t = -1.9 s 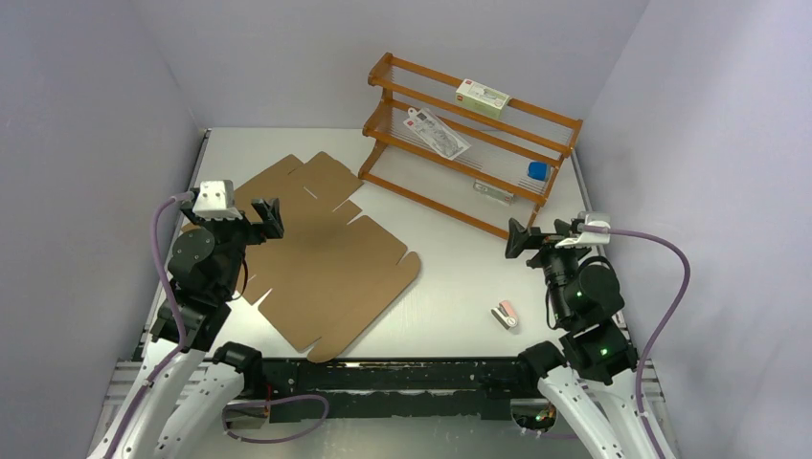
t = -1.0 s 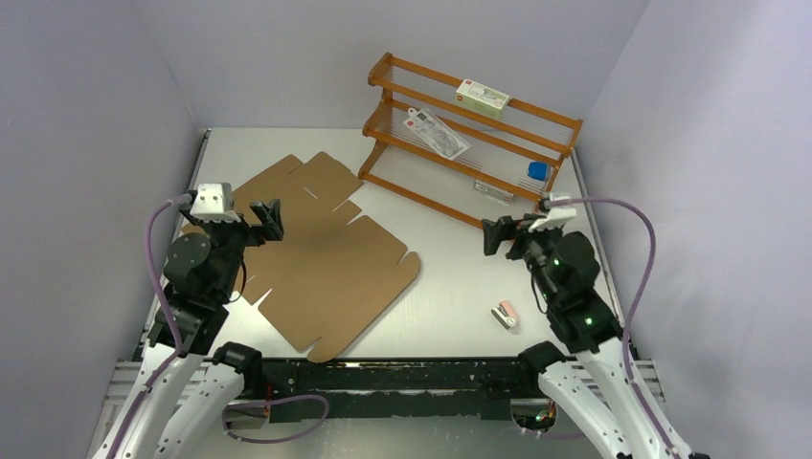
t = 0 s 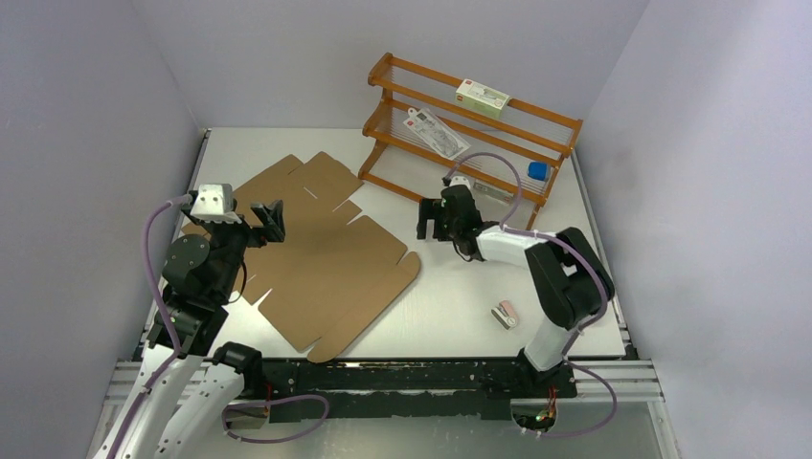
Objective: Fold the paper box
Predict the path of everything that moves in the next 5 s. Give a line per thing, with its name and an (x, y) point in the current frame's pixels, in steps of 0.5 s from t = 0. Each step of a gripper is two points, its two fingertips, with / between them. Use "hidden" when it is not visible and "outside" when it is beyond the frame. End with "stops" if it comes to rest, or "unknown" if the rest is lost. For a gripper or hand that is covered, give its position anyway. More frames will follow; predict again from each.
brown cardboard box blank: (306, 255) (306, 255) (306, 255) (306, 255) (306, 255) (306, 255) (307, 255) (323, 258) (340, 270) (345, 279) (345, 279)
orange wooden rack: (467, 146) (474, 134) (478, 122) (478, 117) stops
white and green carton: (482, 98) (488, 87) (493, 72) (492, 65) stops
flat white plastic packet: (436, 133) (442, 125) (447, 116) stops
small blue block: (538, 170) (543, 153) (551, 130) (550, 119) stops
small grey-white carton: (494, 191) (501, 176) (507, 155) (506, 147) stops
robot's left gripper: (236, 198)/(279, 198) (236, 198)/(280, 198) (240, 198)/(282, 199) (246, 199)/(288, 200) (255, 205)/(296, 205) (251, 206)/(292, 206) (253, 206)/(293, 206) (253, 206)/(294, 206) (256, 207)/(296, 207) (258, 224)/(296, 216) (260, 259)/(293, 242)
robot's right gripper: (419, 227)/(450, 227) (443, 199)/(473, 206) (463, 182)/(492, 192) (464, 176)/(492, 184) (428, 195)/(455, 195) (410, 230)/(426, 231) (405, 256)/(412, 257) (416, 270)/(416, 270) (437, 283)/(438, 283) (439, 273)/(452, 273) (410, 215)/(426, 216)

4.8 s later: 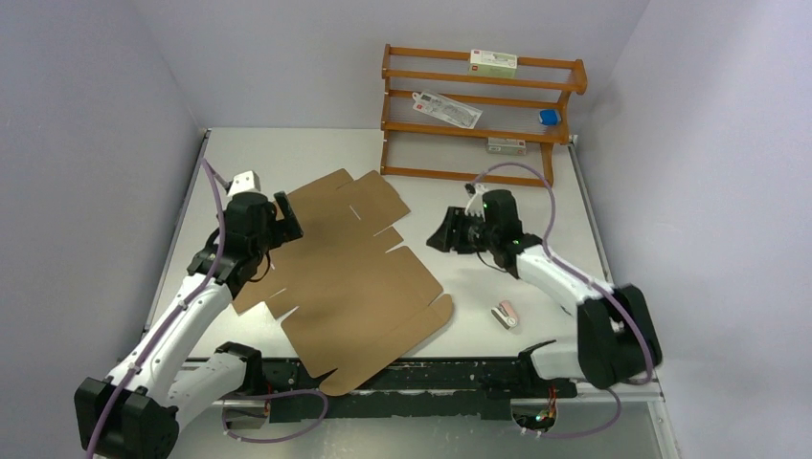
brown cardboard box blank: (345, 279) (345, 279) (343, 280) (349, 280) (371, 273) (386, 271) (390, 280) stops
robot's left gripper: (258, 232)/(294, 220) (263, 265)/(295, 247) (270, 266)/(301, 248) (269, 261)/(300, 243) (276, 246)/(307, 231) (284, 216)/(314, 204) (294, 210)/(323, 201) (295, 204)/(324, 198) (310, 192)/(335, 186) (327, 192)/(344, 186) (336, 192)/(344, 189)
robot's right gripper: (428, 241)/(443, 242) (402, 207)/(417, 209) (392, 203)/(402, 205) (398, 204)/(399, 204) (445, 205)/(445, 205) (475, 221)/(476, 221) (481, 245)/(483, 246) (481, 226)/(496, 231) (448, 214)/(466, 217) (438, 216)/(456, 218) (437, 217)/(456, 219)

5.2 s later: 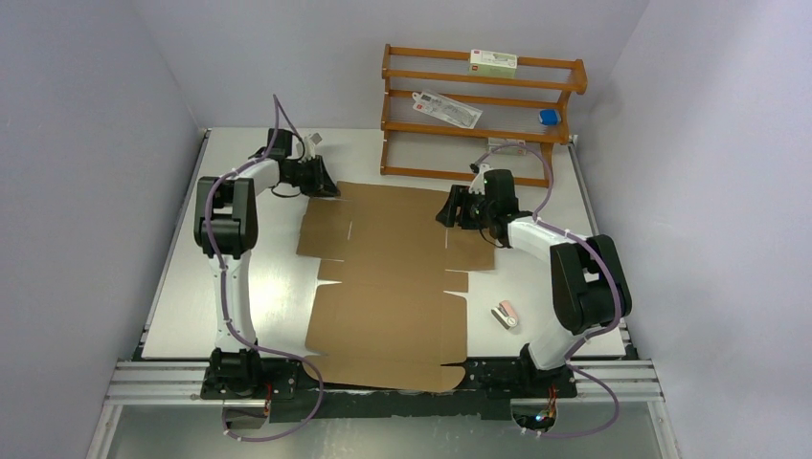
brown cardboard box blank: (392, 285) (397, 295) (404, 301) (405, 300) (402, 294) (394, 293) (397, 290) (401, 287) (404, 287) (408, 287) (414, 288)
robot's left gripper: (339, 195)/(342, 194) (342, 196)/(343, 196) (360, 201)/(360, 201) (357, 197)/(357, 197) (358, 188)/(358, 188) (359, 190)/(360, 190) (349, 206)/(358, 209) (322, 226)/(346, 226) (331, 251)/(351, 248) (349, 256)/(360, 256) (363, 263)/(374, 264)
robot's right gripper: (437, 217)/(455, 218) (430, 201)/(450, 199) (419, 185)/(442, 175) (412, 196)/(430, 178) (413, 199)/(420, 187) (421, 197)/(421, 197) stops

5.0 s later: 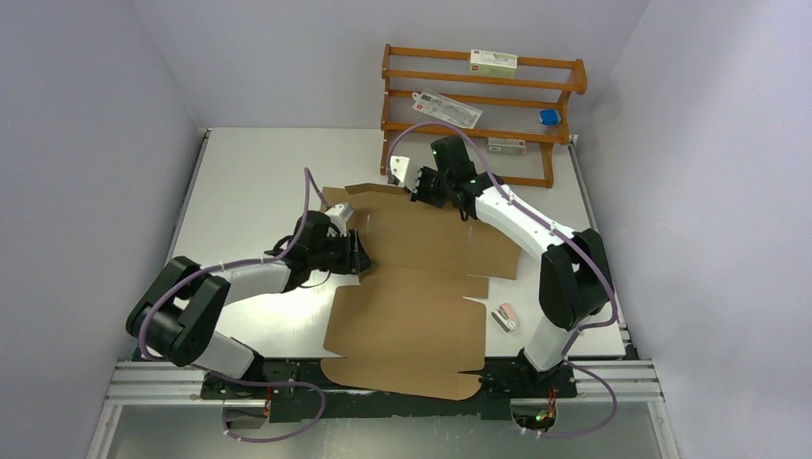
brown cardboard box blank: (415, 288) (410, 286) (408, 284) (407, 283) (406, 285) (407, 284) (406, 278) (406, 275) (405, 275) (404, 271) (413, 266)
robot's left gripper: (362, 263)/(374, 264) (345, 227)/(370, 232) (326, 182)/(351, 186) (334, 168)/(356, 177) (354, 184)/(363, 191) (358, 194)/(368, 199) (324, 184)/(345, 193) (297, 185)/(316, 189) (312, 187)/(320, 189) (322, 186)/(323, 186) (334, 193)/(335, 193)

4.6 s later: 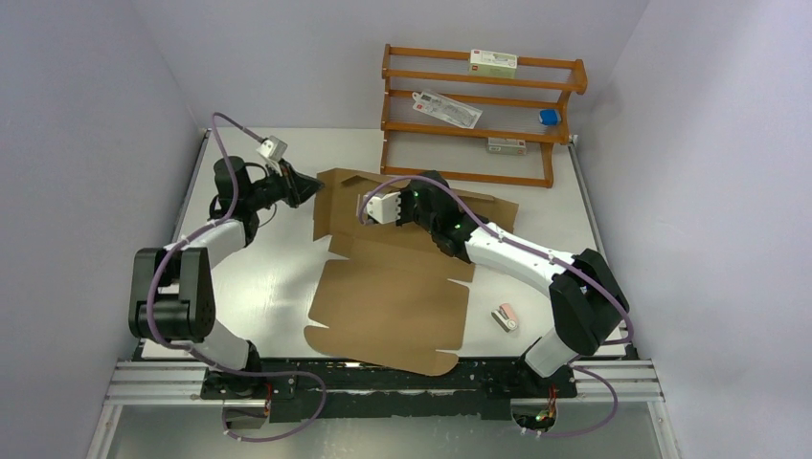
brown cardboard box blank: (403, 270) (414, 265) (425, 260) (427, 261) (425, 264) (426, 277) (428, 282) (427, 284) (414, 274) (402, 263) (403, 263)
robot's left gripper: (324, 185)/(325, 185) (334, 193)/(335, 194) (344, 201)/(345, 202) (349, 204)/(350, 205) (356, 213)/(357, 214) (348, 227)/(349, 227) (344, 227)/(345, 228) (341, 224)/(342, 224) (338, 214)/(338, 214) (337, 207)/(337, 208) (342, 217)/(343, 218)
robot's right gripper: (409, 185)/(409, 184) (413, 182)/(413, 181) (418, 175)/(418, 174) (417, 178)/(417, 176) (416, 189)/(417, 187) (421, 205)/(423, 195) (433, 220)/(435, 208) (450, 223)/(452, 215) (442, 214)/(442, 212) (424, 198)/(425, 197) (424, 204)/(424, 203)

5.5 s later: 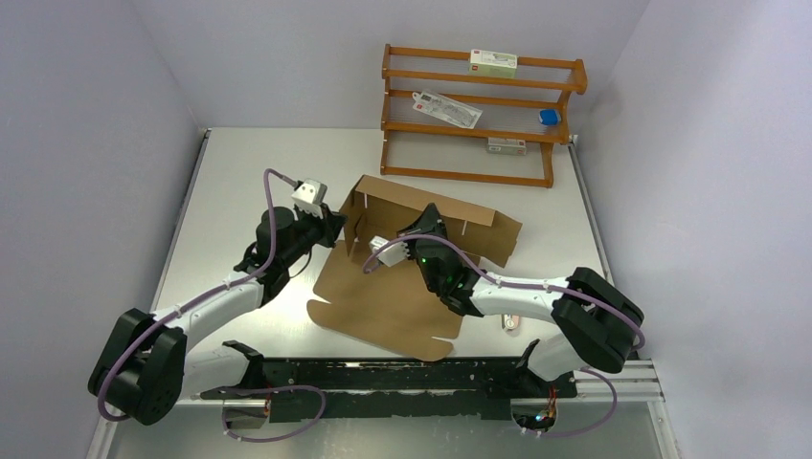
robot's left gripper: (346, 216)/(347, 217) (343, 221)/(354, 226) (321, 197)/(344, 210) (288, 174)/(307, 181) (299, 171)/(312, 174) (332, 190)/(341, 196) (334, 210)/(342, 216) (339, 214)/(348, 222) (349, 213)/(359, 222) (353, 205)/(363, 214) (357, 199)/(369, 209)

